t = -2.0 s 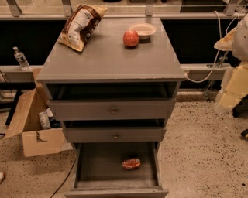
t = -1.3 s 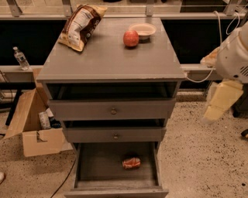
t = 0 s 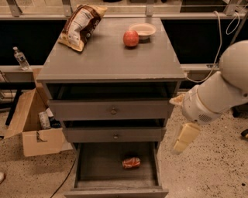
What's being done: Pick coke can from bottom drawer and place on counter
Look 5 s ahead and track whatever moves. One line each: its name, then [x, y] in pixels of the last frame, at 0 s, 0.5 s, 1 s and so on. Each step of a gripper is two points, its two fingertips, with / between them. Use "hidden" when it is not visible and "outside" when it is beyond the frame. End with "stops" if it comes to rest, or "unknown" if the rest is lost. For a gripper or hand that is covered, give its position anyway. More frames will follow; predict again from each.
robot gripper: [170, 101]/[175, 153] [154, 119]/[158, 165] [148, 126]/[151, 170] [146, 131]/[148, 173] [143, 140]/[144, 179] [141, 144]/[142, 180] [139, 148]/[139, 182] [140, 148]/[140, 181] [143, 148]/[142, 179] [142, 148]/[140, 177] [140, 148]/[138, 176]

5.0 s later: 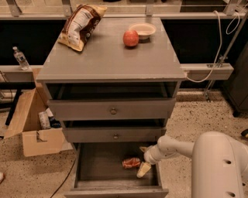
red coke can: [131, 163] [131, 163] [131, 163] [131, 163] [128, 165] [127, 166] [130, 166] [141, 162] [143, 162] [142, 163] [141, 160]
robot gripper: [140, 148]/[138, 176] [138, 149]/[138, 177] [136, 150]/[138, 178] [135, 151]/[136, 178] [133, 158]/[134, 176] [133, 160]/[133, 175] [135, 160]/[136, 174] [145, 157]/[147, 171] [147, 156]/[148, 171] [146, 155]/[150, 172] [145, 151]/[152, 169]

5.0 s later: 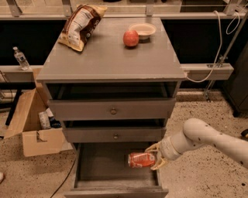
red coke can: [141, 160] [142, 156] [143, 142] [145, 120] [146, 105] [147, 96] [149, 83] [146, 65] [140, 57] [135, 52] [133, 53]
robot gripper: [145, 151]/[152, 169] [145, 147]/[153, 165] [146, 132]/[155, 151] [148, 109]/[158, 129] [149, 95]/[159, 114] [151, 85]/[160, 105] [153, 72]/[162, 93] [151, 57]/[157, 75] [146, 51]/[149, 67] [142, 47]/[143, 62] [140, 47]/[141, 62]

